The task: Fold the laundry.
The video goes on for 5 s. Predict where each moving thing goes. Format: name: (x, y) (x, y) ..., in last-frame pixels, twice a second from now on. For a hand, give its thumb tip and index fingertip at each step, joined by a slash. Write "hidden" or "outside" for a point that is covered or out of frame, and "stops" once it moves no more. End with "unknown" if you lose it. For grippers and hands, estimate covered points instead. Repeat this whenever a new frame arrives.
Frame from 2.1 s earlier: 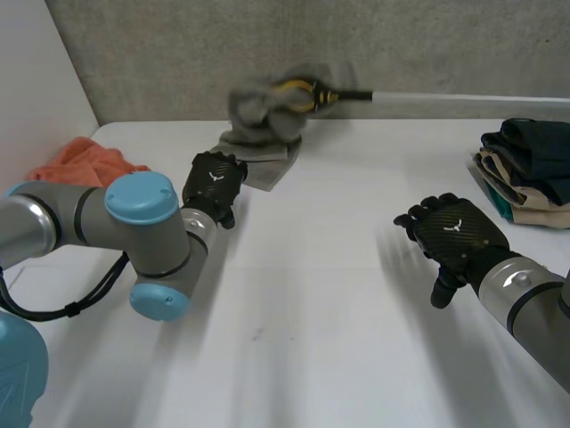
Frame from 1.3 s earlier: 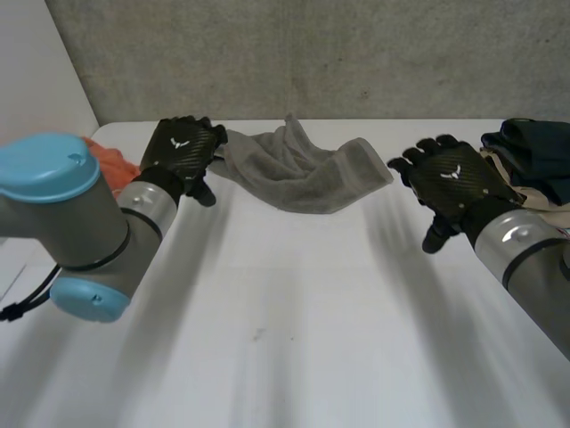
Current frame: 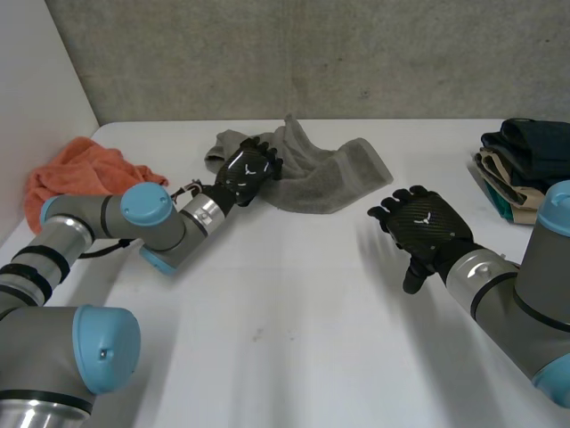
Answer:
grey towel: (298, 170) (298, 170) (307, 220) (316, 270) (325, 319) (315, 309) (273, 265) (262, 254) (263, 254) (283, 246) (317, 250)
reacher tool with yellow jaws: hidden hidden hidden hidden hidden hidden (440, 188) (527, 34) hidden hidden hidden
left robot hand: (244, 202)/(280, 167) (243, 204)/(281, 168) (275, 216)/(309, 174) (306, 228)/(338, 181) (338, 240)/(366, 187) (245, 269)/(265, 215) (242, 277)/(261, 234) (208, 226)/(223, 169) (215, 295)/(235, 238) (175, 190)/(189, 134) (201, 227)/(216, 177)
right robot hand: (411, 288)/(371, 212) (416, 283)/(378, 206) (431, 271)/(396, 193) (446, 260)/(414, 179) (461, 249)/(432, 166) (408, 359)/(362, 270) (386, 364)/(349, 294) (409, 279)/(377, 185) (353, 300)/(333, 243) (421, 200)/(406, 169) (441, 219)/(426, 189)

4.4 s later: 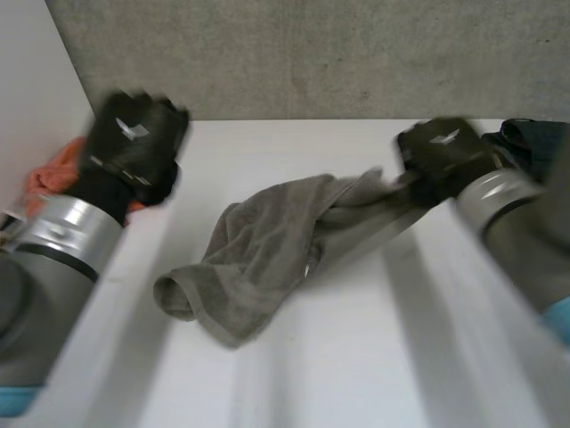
grey towel: (276, 245) (311, 249) (345, 253) (332, 199) (308, 130) (299, 146) (301, 217) (301, 232) (318, 222) (338, 180) (327, 122)
left robot hand: (169, 183)/(183, 125) (196, 219)/(211, 168) (223, 256)/(238, 212) (189, 198)/(199, 160) (141, 116)/(144, 85) (147, 146)/(154, 107) (189, 250)/(207, 193) (235, 283)/(256, 236) (196, 247)/(212, 209) (157, 156)/(172, 122) (161, 64)/(171, 36)
right robot hand: (417, 196)/(403, 165) (437, 216)/(422, 185) (456, 235)/(441, 205) (478, 185)/(463, 156) (499, 119)/(485, 89) (494, 146)/(479, 116) (471, 236)/(453, 205) (466, 259)/(447, 226) (496, 230)/(473, 198) (536, 143)/(512, 113) (522, 71)/(511, 41)

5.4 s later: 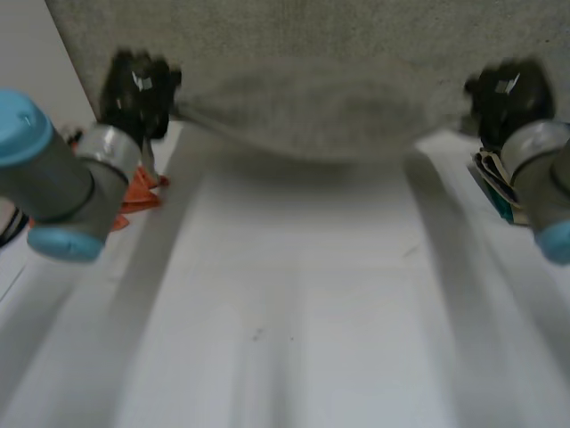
grey towel: (316, 111) (301, 212) (296, 216) (316, 305) (319, 239) (317, 243) (338, 250) (361, 249) (332, 257) (312, 266) (311, 267)
left robot hand: (165, 125)/(176, 89) (167, 255)/(183, 223) (138, 261)/(152, 230) (134, 370)/(155, 342) (181, 198)/(196, 172) (176, 217)/(197, 162) (175, 231)/(199, 157) (170, 235)/(195, 159) (190, 224)/(218, 142) (199, 223)/(224, 135) (186, 232)/(207, 139)
right robot hand: (481, 132)/(470, 98) (455, 253)/(438, 225) (459, 260)/(440, 229) (521, 350)/(488, 323) (493, 212)/(480, 189) (486, 262)/(471, 216) (517, 282)/(501, 238) (427, 243)/(408, 214) (336, 239)/(303, 172) (313, 268)/(277, 192) (280, 296)/(255, 249)

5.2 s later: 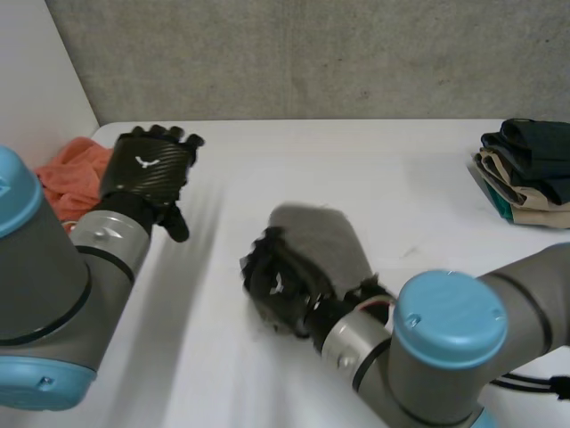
grey towel: (310, 267) (313, 275) (301, 281) (303, 278) (300, 270) (336, 218) (497, 57) (541, 134) stops
orange towel: (87, 190) (87, 190) (87, 190) hidden hidden (87, 190) (87, 190) (87, 190) (87, 190) (87, 190) (148, 207)
left robot hand: (181, 236)/(199, 141) (300, 226)/(331, 140) (255, 314)/(271, 250) (266, 185)/(309, 88) (293, 204)/(350, 106) (316, 199)/(379, 96) (323, 124)/(370, 3) (325, 147)/(392, 17) (326, 105)/(382, 7) (175, 126)/(199, 48) (132, 182)/(144, 111)
right robot hand: (267, 308)/(247, 272) (378, 248)/(358, 163) (354, 303)/(331, 236) (359, 301)/(318, 226) (335, 300)/(304, 241) (354, 248)/(328, 207) (520, 67)/(491, 38) (568, 156)/(567, 120) outside (427, 224)/(385, 140) (432, 234)/(391, 151)

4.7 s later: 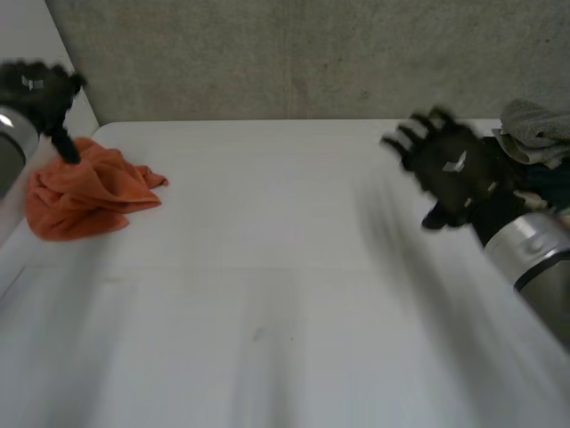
orange towel: (87, 190) (188, 219) (290, 248) (304, 272) (259, 245) (253, 194) (268, 189) (286, 197) (304, 205) (305, 159) (304, 141)
reacher tool with yellow jaws: hidden hidden hidden (481, 276) (431, 245) (516, 162) hidden hidden hidden hidden hidden
left robot hand: (74, 160)/(83, 80) (171, 197)/(184, 132) (267, 235)/(286, 184) (246, 227)/(274, 150) (240, 239)/(264, 198) (212, 116)/(227, 87) (179, 101)/(189, 73) (146, 122)/(154, 94) (113, 143)/(119, 116) (123, 131)/(129, 106) (133, 154)/(142, 129)
right robot hand: (427, 224)/(385, 140) (434, 241)/(395, 159) (441, 258)/(405, 177) (431, 299)/(403, 213) (353, 315)/(329, 229) (368, 269)/(354, 182) (413, 218)/(399, 147) (458, 169)/(442, 119) (503, 120)/(486, 90) (490, 115)/(472, 85) (474, 154)/(453, 121)

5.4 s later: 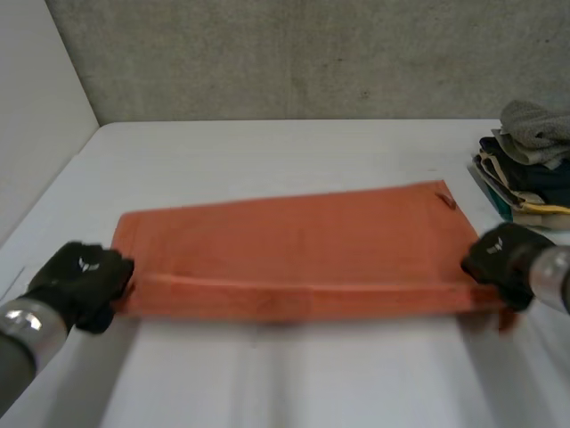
orange towel: (307, 259) (281, 259) (294, 251) (312, 251) (312, 251) (312, 251) (323, 254) (341, 258) (360, 262) (321, 265) (274, 267)
left robot hand: (109, 314)/(128, 281) (119, 255)/(133, 218) (142, 226)/(156, 153) (147, 235)/(162, 159) (158, 232)/(176, 154) (180, 229)/(201, 147) (189, 225)/(210, 139) (187, 221)/(208, 131) (184, 217)/(206, 123) (170, 203)/(186, 104) (156, 192)/(167, 88)
right robot hand: (494, 287)/(466, 267) (429, 218)/(411, 194) (444, 193)/(411, 140) (468, 198)/(441, 136) (487, 218)/(456, 152) (500, 264)/(481, 223) (510, 263)/(497, 238) (532, 251)/(518, 226) (554, 240)/(539, 214) (413, 265)/(372, 225) (264, 295)/(196, 241)

